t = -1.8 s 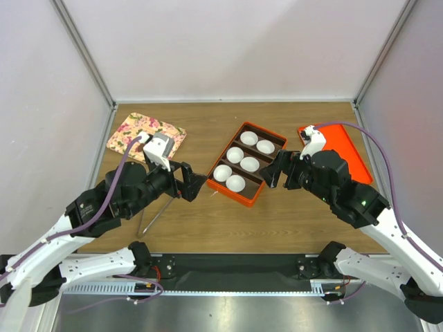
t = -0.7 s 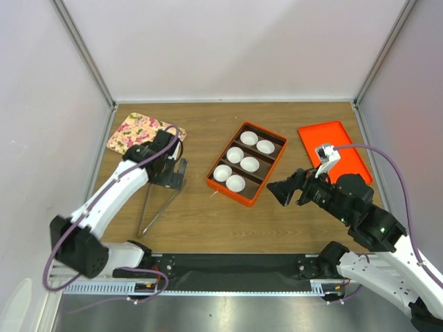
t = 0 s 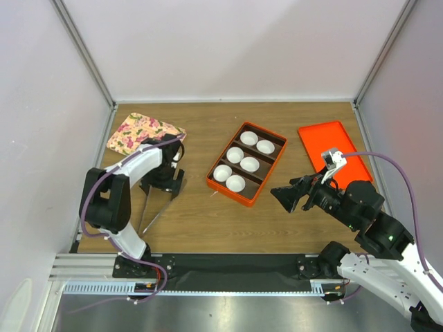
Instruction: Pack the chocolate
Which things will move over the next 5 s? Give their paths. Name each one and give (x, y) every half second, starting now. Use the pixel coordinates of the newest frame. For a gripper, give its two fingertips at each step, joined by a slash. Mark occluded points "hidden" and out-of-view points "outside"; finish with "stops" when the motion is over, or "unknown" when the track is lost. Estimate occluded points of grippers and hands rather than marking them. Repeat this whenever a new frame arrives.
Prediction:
metal tongs: (158, 204) (158, 204) (158, 204) (163, 204) (168, 205) (170, 205) (170, 205) (170, 205) (174, 204) (179, 204) (180, 203)
robot's left gripper: (149, 194)/(171, 199) (160, 197)/(178, 202) (173, 197)/(179, 199) (183, 190)/(184, 190) (168, 184)/(189, 186) (149, 206)/(173, 201) (155, 211)/(178, 205) (158, 216)/(180, 209) (168, 217)/(188, 213) stops
robot's right gripper: (271, 189)/(289, 180) (270, 189)/(288, 181) (269, 188)/(287, 181) (269, 189)/(287, 183) (269, 190)/(287, 183) (271, 193)/(288, 186) (274, 195)/(291, 189) (275, 197)/(293, 190) stops

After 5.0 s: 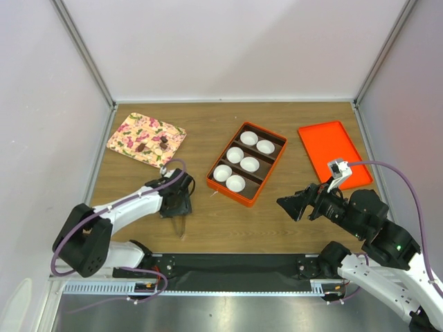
metal tongs: (180, 203) (177, 179) (171, 158) (163, 141) (161, 137) (162, 142) (163, 145) (163, 141) (209, 137) (243, 143) (248, 152)
dark chocolate piece: (164, 139) (164, 139) hidden hidden hidden hidden hidden hidden (248, 115) (261, 126) (264, 139)
robot's left gripper: (171, 216)/(186, 213) (173, 195)/(186, 193) (165, 183)/(178, 182) (154, 147)/(166, 146) (156, 148)/(166, 146) (158, 154)/(167, 152) (160, 154)/(166, 152) (163, 153)/(168, 152) (207, 139)/(212, 140) (239, 146)/(244, 148) (244, 157)/(249, 159)
robot's right gripper: (278, 199)/(294, 192) (275, 198)/(292, 193) (271, 198)/(289, 193) (265, 192)/(285, 188) (255, 187)/(275, 183) (256, 184)/(277, 181) (257, 183)/(278, 180) (256, 183)/(277, 179) (269, 179)/(291, 176) (278, 176)/(301, 174) (280, 176)/(303, 174)

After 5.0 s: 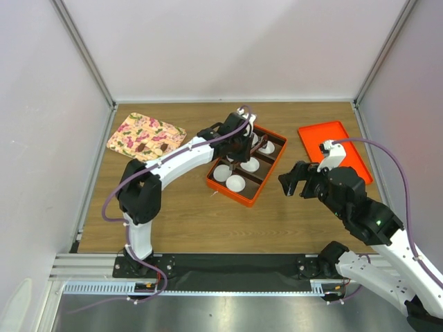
metal tongs: (248, 152) (250, 155) (249, 149) (221, 144) (163, 140) (162, 147) (161, 151) (162, 152) (162, 154) (166, 139) (219, 139)
brown chocolate piece: (163, 146) (163, 146) (163, 146) (163, 146) hidden hidden hidden hidden hidden hidden (250, 122)
robot's left gripper: (245, 157)/(249, 159) (246, 160)/(250, 161) (245, 155)/(254, 158) (226, 137)/(236, 140) (154, 153)/(165, 151) (153, 161)/(163, 159) (157, 162)/(166, 161) (158, 163)/(166, 162) (160, 164)/(166, 163) (164, 144)/(169, 144) (224, 142)/(229, 143)

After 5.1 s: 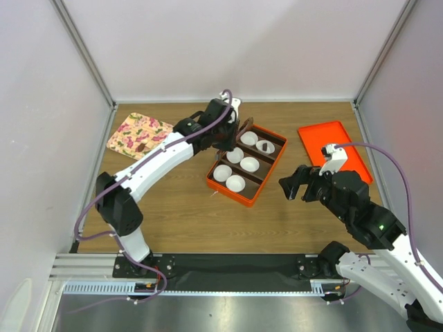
metal tongs: (235, 139) (237, 146) (238, 148) (239, 149) (230, 137) (168, 141) (152, 157) (154, 159) (158, 157) (174, 147) (215, 147)
brown chocolate piece: (250, 122) (248, 135) (249, 139) stops
white chocolate piece: hidden (157, 151) (157, 151) (157, 151) hidden hidden hidden hidden hidden hidden (230, 128)
robot's left gripper: (229, 144)/(234, 145) (233, 150)/(238, 152) (234, 152)/(238, 154) (232, 151)/(239, 154) (223, 142)/(232, 144) (154, 143)/(164, 141) (149, 169)/(158, 167) (152, 170)/(161, 168) (155, 170)/(162, 168) (166, 149)/(173, 148) (217, 152)/(223, 153)

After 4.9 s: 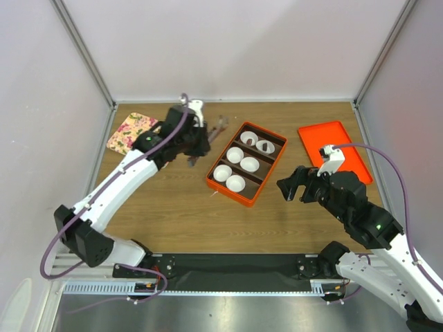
metal tongs: (208, 141) (235, 163) (239, 171) (238, 171) (238, 166) (181, 147) (157, 147) (152, 152) (152, 153) (154, 151) (183, 155)
white chocolate piece: (224, 122) (250, 148) hidden hidden hidden (247, 165) stops
robot's left gripper: (203, 147)/(209, 147) (234, 171)/(240, 173) (232, 177)/(238, 179) (231, 178)/(238, 180) (230, 174)/(240, 177) (176, 148)/(187, 147) (147, 165)/(157, 162) (148, 165)/(158, 162) (150, 165)/(158, 162) (152, 163)/(158, 162) (196, 153)/(203, 154)

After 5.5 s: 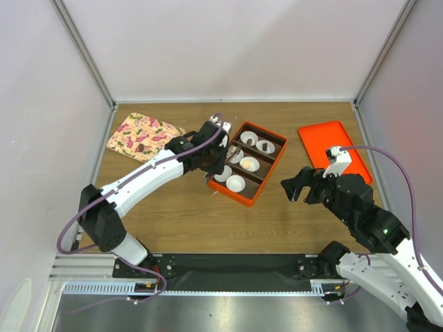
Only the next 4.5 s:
metal tongs: (223, 163) (224, 165) (222, 154) (170, 137) (141, 148) (141, 151) (141, 150) (183, 145) (219, 187) (225, 195)
white chocolate piece: (235, 149) (235, 156) (234, 158) (234, 158) (234, 158) (234, 158) (234, 158) (234, 158) hidden hidden
dark oval chocolate piece: (141, 147) (141, 147) (141, 147) hidden hidden hidden hidden (201, 124) (234, 172) hidden
robot's left gripper: (216, 168)/(222, 170) (216, 171)/(224, 173) (217, 159)/(227, 161) (166, 147)/(177, 146) (136, 161)/(147, 157) (136, 165)/(145, 162) (139, 164)/(145, 163) (174, 144)/(180, 144) (219, 195)/(224, 197) (218, 198)/(223, 200)

